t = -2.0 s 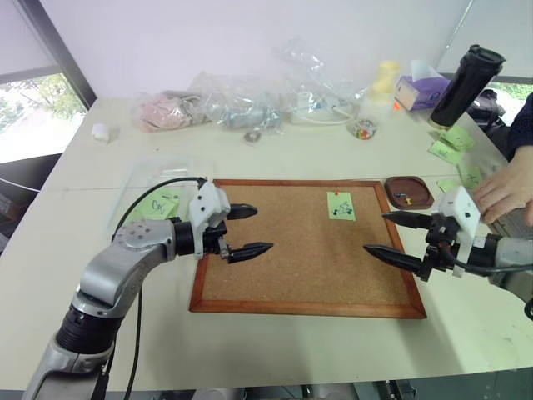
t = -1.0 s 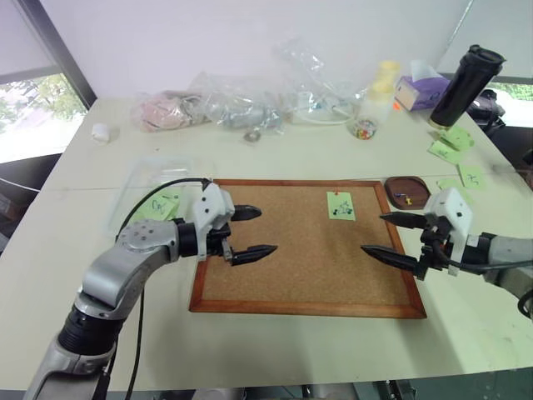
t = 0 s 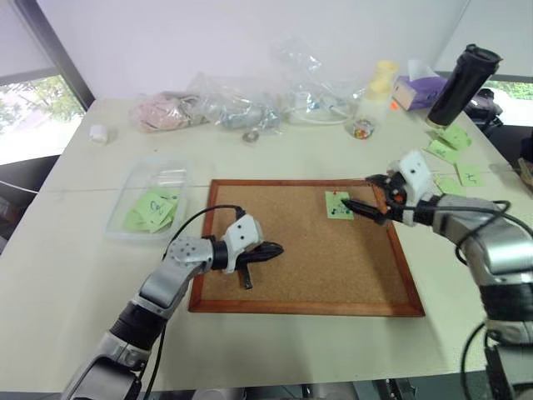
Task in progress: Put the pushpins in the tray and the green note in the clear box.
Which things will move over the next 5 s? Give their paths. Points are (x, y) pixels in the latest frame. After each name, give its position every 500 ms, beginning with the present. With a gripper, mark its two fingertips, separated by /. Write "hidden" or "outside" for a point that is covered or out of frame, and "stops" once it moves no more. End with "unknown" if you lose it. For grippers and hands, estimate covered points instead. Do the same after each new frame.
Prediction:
red pushpin: (336, 193) (336, 193) (336, 193) (334, 187) (401, 168) hidden hidden hidden hidden (416, 188) (416, 188)
right gripper: (365, 178)/(341, 200) (344, 183)/(321, 199) (336, 189)/(327, 194) (335, 184)/(332, 186) (401, 165)/(399, 167) (405, 165)/(393, 169) (408, 166)/(386, 171) (391, 166)/(365, 178) (351, 203)/(341, 212) (346, 205)/(339, 212) (346, 203)/(343, 205)

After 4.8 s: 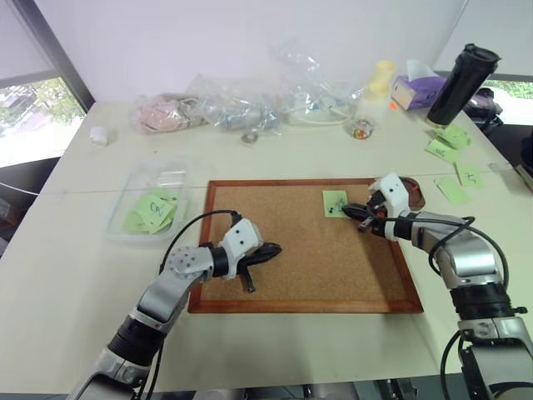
dark green pushpin: (346, 208) (349, 199) (383, 190) (407, 190) (411, 196) (411, 198) (411, 199) (411, 199) hidden hidden hidden
dark blue pushpin: (331, 210) (334, 202) (331, 206) (330, 209) hidden hidden (330, 209) (330, 209) (329, 206) (321, 208) (313, 210)
green note: (336, 203) (340, 195) (336, 200) (334, 202) (334, 202) (334, 202) (334, 202) (334, 202) (330, 200) (320, 203) (309, 204)
left gripper: (281, 246)/(281, 249) (281, 242)/(283, 246) (280, 246)/(282, 249) (280, 248)/(281, 251) (280, 248)/(281, 251) (280, 248)/(281, 251) (280, 248)/(281, 251) (280, 248)/(281, 251) (279, 248)/(280, 251) (271, 213)/(281, 220) (276, 190)/(289, 196)
right gripper: (344, 207)/(341, 209) (348, 197)/(346, 198) (382, 188)/(380, 190) (407, 187)/(405, 189) (394, 191)/(386, 197) (364, 191)/(347, 204) (339, 198)/(321, 213) (332, 205)/(325, 211) (328, 204)/(326, 207) (320, 206)/(318, 210) (311, 208)/(309, 212)

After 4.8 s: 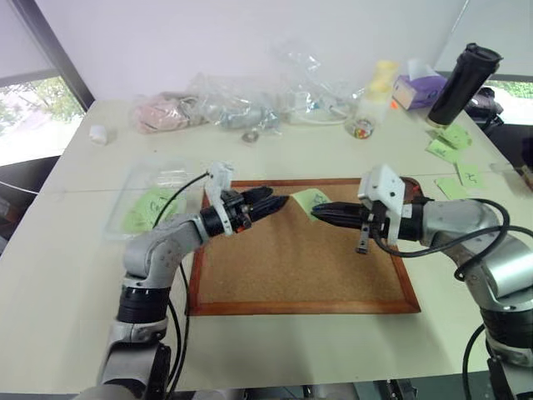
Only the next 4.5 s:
dark blue pushpin: (314, 211) (311, 210) (308, 209) (336, 197) (413, 191) (405, 196) (405, 198) hidden hidden hidden
green note: (312, 204) (305, 203) (298, 203) (282, 204) (278, 208) (273, 207) (263, 197) (211, 164) (146, 189) (146, 208)
clear plastic box: (151, 201) (151, 201) (151, 201) (145, 198) stops
left gripper: (273, 190)/(289, 198) (280, 189)/(290, 194) (286, 189)/(291, 191) (277, 191)/(279, 193) (276, 196)/(279, 196) (273, 197)/(276, 198) (264, 186)/(266, 187) (210, 153)/(212, 155) (154, 170)/(160, 175) (178, 160)/(203, 180)
right gripper: (312, 208)/(311, 212) (309, 207)/(307, 212) (306, 206)/(304, 211) (335, 194)/(334, 198) (413, 189)/(411, 191) (409, 192)/(401, 196) (407, 184)/(379, 198) (344, 171)/(326, 201) (326, 183)/(310, 216) (351, 195)/(335, 226)

